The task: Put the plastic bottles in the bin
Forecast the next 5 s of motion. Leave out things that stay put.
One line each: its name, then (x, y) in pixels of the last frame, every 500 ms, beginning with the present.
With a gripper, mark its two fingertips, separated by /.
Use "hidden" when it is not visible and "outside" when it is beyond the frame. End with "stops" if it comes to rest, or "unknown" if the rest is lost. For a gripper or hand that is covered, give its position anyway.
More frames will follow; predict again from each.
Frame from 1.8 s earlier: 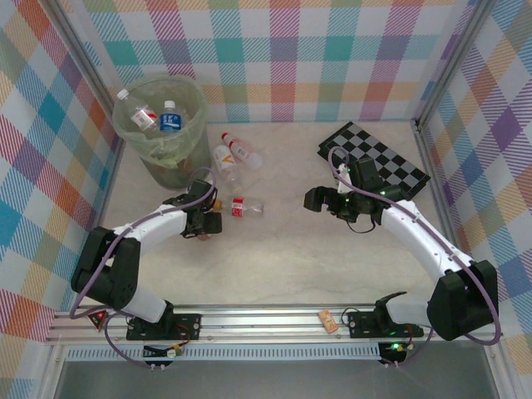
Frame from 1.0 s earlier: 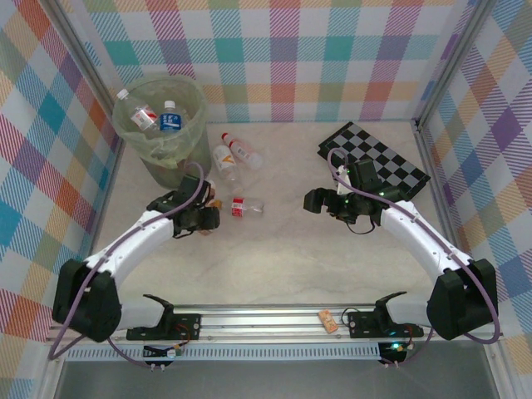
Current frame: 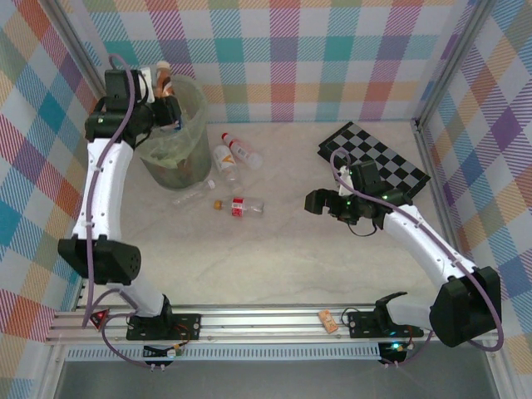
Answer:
orange-labelled bottle: (164, 90) (175, 104) (181, 112) hidden hidden hidden (178, 122) hidden (178, 122) stops
robot's left gripper: (158, 112)/(173, 108) (167, 119)/(182, 117) (161, 116)/(187, 113) (167, 113)/(185, 110) (171, 123)/(186, 121) (160, 112)/(185, 108) (156, 113)/(185, 111) (214, 169)/(241, 179) (221, 216)/(245, 203) (238, 214)/(253, 196) (241, 211)/(252, 194)

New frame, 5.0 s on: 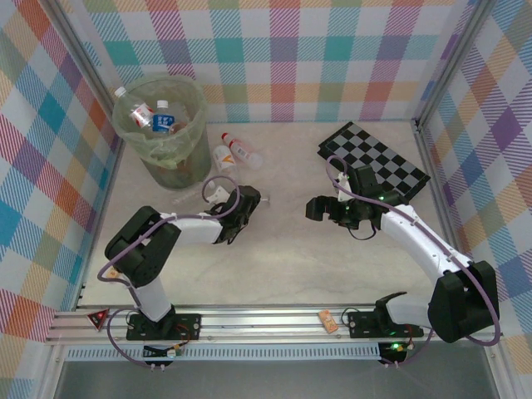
yellow-capped bottle with red label: (246, 203) (244, 200) (243, 197) (224, 171) (193, 132) (170, 100) (173, 103) stops
robot's left gripper: (240, 211)/(252, 194) (244, 207)/(254, 194) (239, 201)/(249, 191) (250, 174)/(265, 169) (200, 110)/(214, 103) (162, 92)/(173, 83) (163, 105)/(183, 93) (158, 100)/(176, 90) (147, 118)/(170, 109) (159, 188)/(183, 180) (161, 211)/(182, 197)

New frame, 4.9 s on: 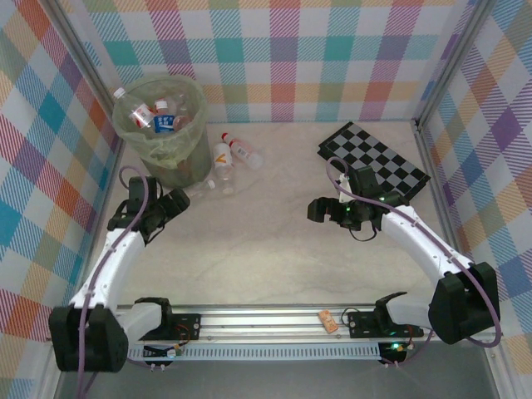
yellow-capped bottle with red label: (170, 105) (170, 104) (170, 103) (170, 102) (170, 102) (170, 102) (167, 102) (162, 100) (159, 110) stops
robot's left gripper: (161, 213)/(181, 199) (164, 201)/(186, 190) (171, 204)/(192, 194) (180, 209)/(199, 200) (167, 209)/(173, 198) (163, 203)/(167, 195) (177, 212)/(183, 205) (181, 203)/(209, 194) (189, 205)/(214, 202) (197, 207)/(211, 206) (200, 220)/(214, 218)

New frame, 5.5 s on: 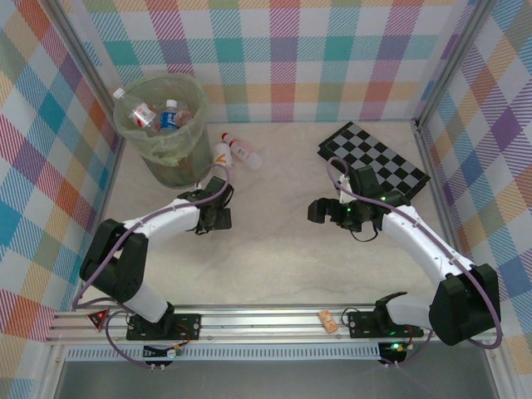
clear unlabelled bottle with white cap: hidden hidden hidden (207, 172) (179, 124) (154, 106) (154, 111) (154, 116) (154, 116) hidden (154, 116)
robot's left gripper: (197, 222)/(222, 221) (204, 220)/(221, 221) (211, 213)/(224, 214) (215, 188)/(229, 189) (165, 127)/(178, 124) (144, 108)/(156, 104) (146, 119)/(163, 114) (142, 121)/(167, 115) (121, 103)/(151, 95) (175, 150)/(206, 149) (215, 175)/(245, 175)

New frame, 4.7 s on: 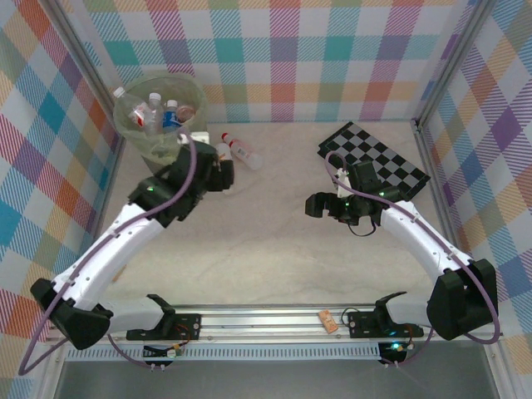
white-labelled bottle with yellow mark: (224, 167) (224, 167) (224, 167) (226, 167) (228, 167) (212, 139) (191, 104) (169, 83) (160, 89) (170, 98) (172, 97)
red-capped bottle: (244, 151) (244, 151) (244, 151) (248, 147) (253, 143) stops
robot's left gripper: (192, 166)/(223, 165) (227, 174)/(254, 176) (218, 164)/(243, 166) (220, 173)/(239, 175) (222, 173)/(237, 175) (234, 161)/(251, 164) (226, 124)/(244, 126) (158, 92)/(176, 86) (150, 106)/(173, 98) (142, 94)/(166, 88) (160, 93)/(180, 91)

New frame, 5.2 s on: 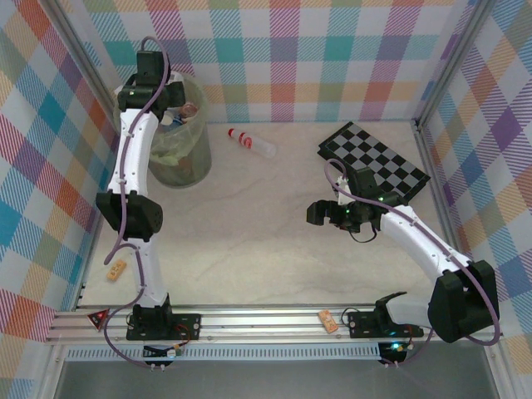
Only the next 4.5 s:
red-capped bottle: (253, 143) (253, 143) (253, 143) (253, 143) (253, 143) (253, 143) (252, 144) (254, 149) (262, 137) (270, 145)
robot's left gripper: (157, 95)/(175, 94) (155, 98)/(174, 96) (144, 89)/(168, 85) (150, 126)/(175, 121) (179, 168)/(203, 164) (180, 171)/(206, 165) (172, 154)/(200, 147) (162, 141)/(191, 134) (193, 156)/(220, 147) (226, 155)/(249, 141)
robot's right gripper: (309, 218)/(334, 224) (309, 219)/(333, 224) (304, 206)/(328, 207) (293, 181)/(315, 173) (269, 146)/(289, 145) (261, 150)/(279, 153) (254, 148)/(270, 151) (259, 153)/(269, 156) (271, 145)/(281, 147) (283, 161)/(291, 163)

